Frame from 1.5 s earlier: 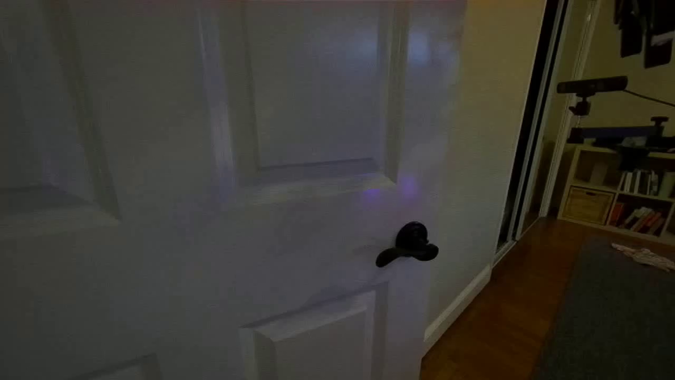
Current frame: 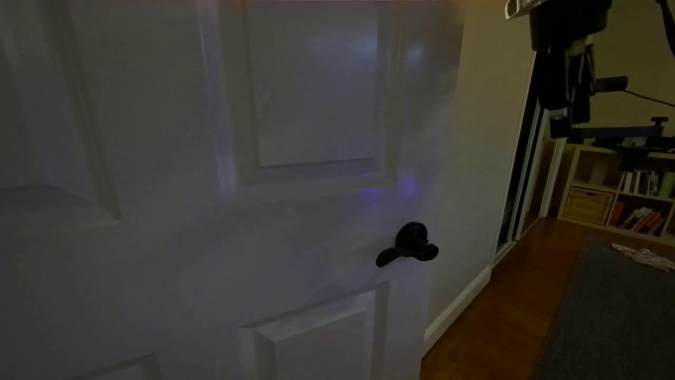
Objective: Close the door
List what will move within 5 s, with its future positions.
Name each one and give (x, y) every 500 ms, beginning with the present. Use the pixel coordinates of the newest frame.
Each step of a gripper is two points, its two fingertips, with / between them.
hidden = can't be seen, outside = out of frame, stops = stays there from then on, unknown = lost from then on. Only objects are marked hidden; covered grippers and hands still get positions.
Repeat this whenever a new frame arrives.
white panelled door: (221, 187) (221, 187) (221, 187) (221, 187) (221, 187) (221, 187) (219, 187) (209, 187) (200, 188) (191, 188) (182, 189)
gripper: (579, 124)/(562, 138) (547, 133)/(507, 141) (530, 139)/(485, 144) (490, 166)/(433, 159) (472, 182)/(420, 171) (455, 177)/(433, 172) (439, 159)/(438, 159) (422, 154)/(420, 154) (397, 145)/(396, 144) (372, 144)/(370, 144) (353, 143)/(352, 143)

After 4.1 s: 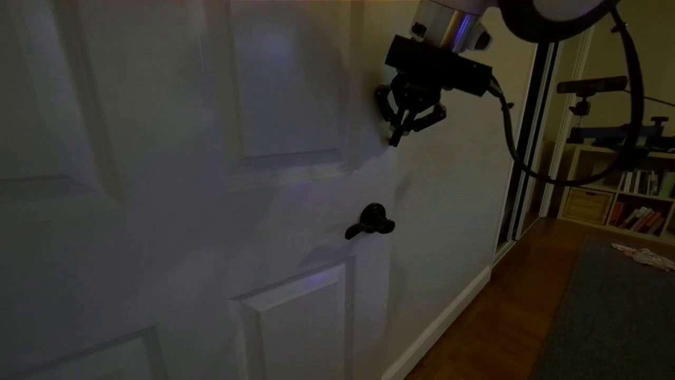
white panelled door: (198, 188) (189, 188) (180, 189) stops
gripper: (393, 144)/(392, 143) (369, 145)/(367, 144) (352, 144)/(351, 143) (343, 146)/(342, 145) (341, 144)/(340, 143) (339, 144)/(338, 143) (320, 155)/(316, 153) (397, 157)/(367, 153) (526, 132)/(488, 137) (533, 133)/(496, 139) (533, 133)/(496, 139)

